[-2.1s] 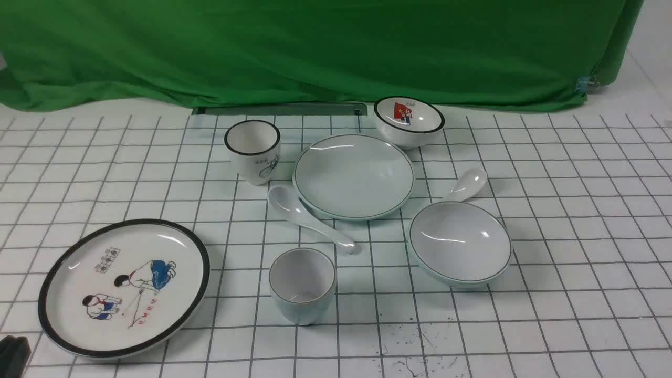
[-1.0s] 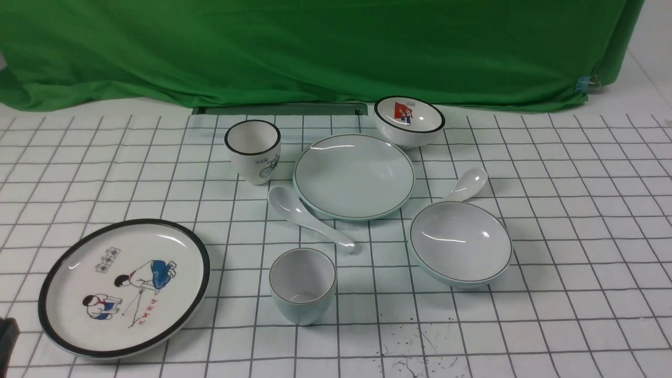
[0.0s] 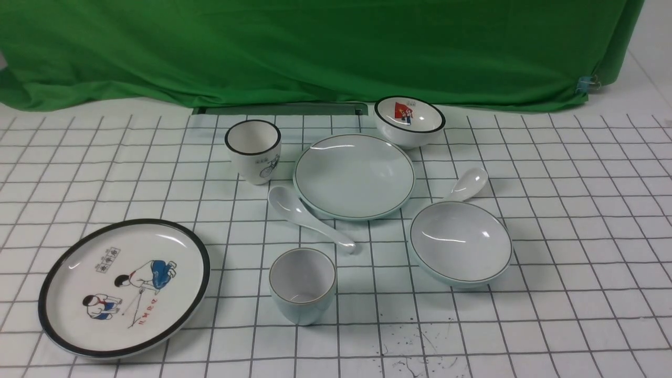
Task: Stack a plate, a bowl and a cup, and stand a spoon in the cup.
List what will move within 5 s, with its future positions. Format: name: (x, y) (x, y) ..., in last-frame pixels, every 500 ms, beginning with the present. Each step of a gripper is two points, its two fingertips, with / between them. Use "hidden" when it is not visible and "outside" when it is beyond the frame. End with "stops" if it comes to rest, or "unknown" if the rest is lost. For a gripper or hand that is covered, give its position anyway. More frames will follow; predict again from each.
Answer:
pale blue bowl: (460, 244) (460, 244) (459, 242) (457, 239) (408, 177) (367, 147) (353, 164) stops
pale blue cup: (302, 286) (302, 286) (302, 286) (302, 286) (302, 286) (302, 286) (302, 286) (302, 286) (302, 286) (325, 213) (348, 140)
robot's left gripper: outside outside (153, 208)/(154, 208) (155, 208)/(156, 208) (161, 206)/(162, 206) (162, 205)/(163, 205) (168, 208)/(169, 208) (187, 122)/(221, 121) (207, 128)/(243, 128) (260, 221)/(296, 237) (285, 254)/(288, 255)
robot's right gripper: outside outside (519, 219)/(546, 209) (484, 240)/(499, 235) (467, 128)/(472, 126) (383, 146)/(387, 144) (379, 151)/(397, 147) (456, 28)/(484, 18) (523, 49)/(552, 38) (546, 210)/(573, 197) (536, 195)/(563, 182)

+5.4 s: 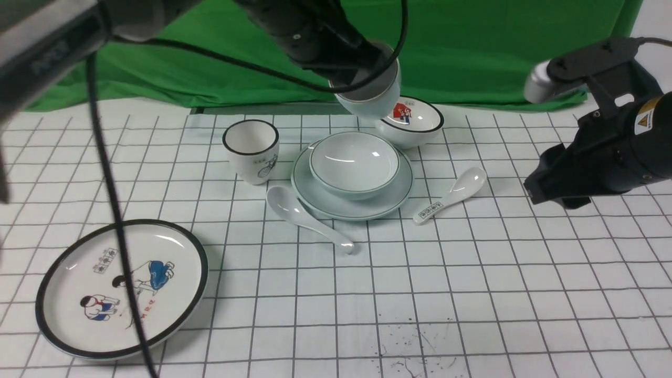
pale blue cup: (366, 82) (359, 139) (354, 153) stops
plain white ceramic spoon: (307, 217) (307, 217) (307, 217) (307, 217) (307, 217) (304, 224) (291, 230) (291, 230) (279, 231) (274, 238) (286, 283)
robot's left gripper: (346, 75)/(349, 77) (343, 132)/(346, 133) (332, 150)/(342, 153) (305, 71)/(339, 82) (350, 214)/(352, 215) (353, 242)/(353, 242) (289, 214)/(291, 215) (270, 240)/(306, 245) (283, 244)/(287, 245) (271, 233)/(273, 234) (287, 296)/(294, 303)

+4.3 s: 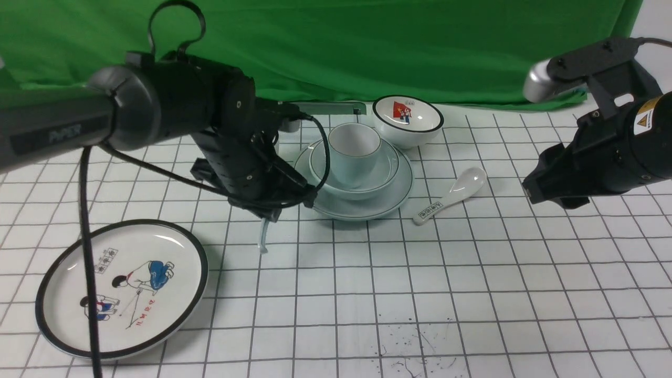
plain white ceramic spoon: (270, 208) (281, 282) (292, 284) (303, 286) (306, 281) (300, 267) (301, 266) (292, 263) (284, 261) (276, 259) (272, 248)
robot's left gripper: (272, 214)/(274, 215) (277, 287)/(279, 288) (281, 267)/(308, 289) (292, 310)/(292, 311) (291, 328)/(292, 328) (267, 220)/(268, 220) (277, 239)/(299, 241) (266, 250)/(303, 255) (260, 243)/(294, 251) (253, 249)/(294, 254) (263, 249)/(273, 251)

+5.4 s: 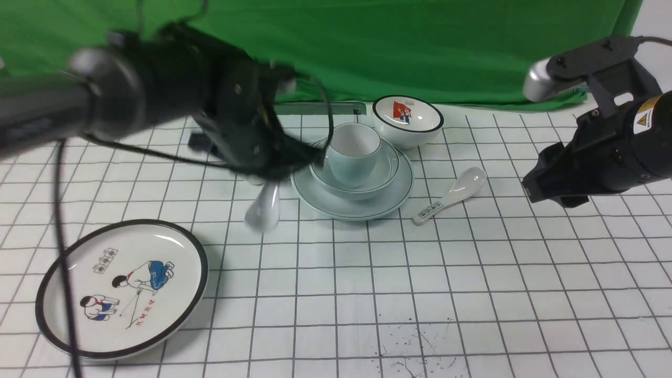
plain white ceramic spoon: (266, 197) (343, 66) (364, 108) (361, 119) stops
robot's left gripper: (272, 173)/(282, 175) (357, 36)/(366, 39) (370, 93)/(378, 95) (352, 90)/(382, 100) outside (136, 148)/(137, 148) (138, 255)/(139, 255) (131, 301)/(132, 301) (44, 350)/(45, 351) stops
robot's right gripper: (531, 184)/(558, 172) (530, 194)/(557, 181) (528, 189)/(554, 175) (529, 191)/(555, 177) outside (655, 244)/(657, 243) (616, 371)/(621, 369) outside/(623, 376) outside/(625, 376) stops

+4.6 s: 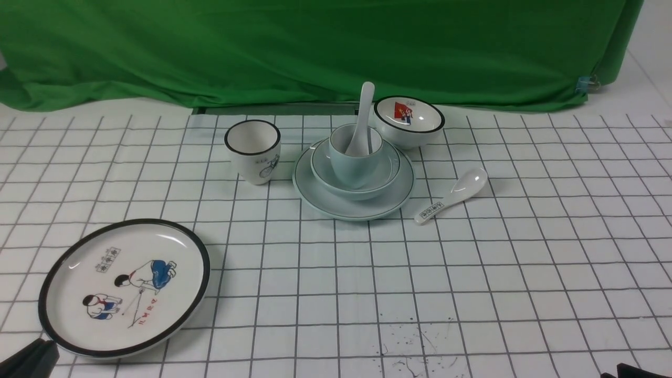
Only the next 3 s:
robot's left gripper: (44, 351)/(45, 351) (44, 351)/(45, 351) (41, 351)/(43, 351) (41, 351)/(43, 351) (41, 351)/(43, 351) (31, 349)/(32, 349) (17, 348)/(18, 348)
robot's right gripper: outside/(627, 374) outside/(632, 368) outside stops

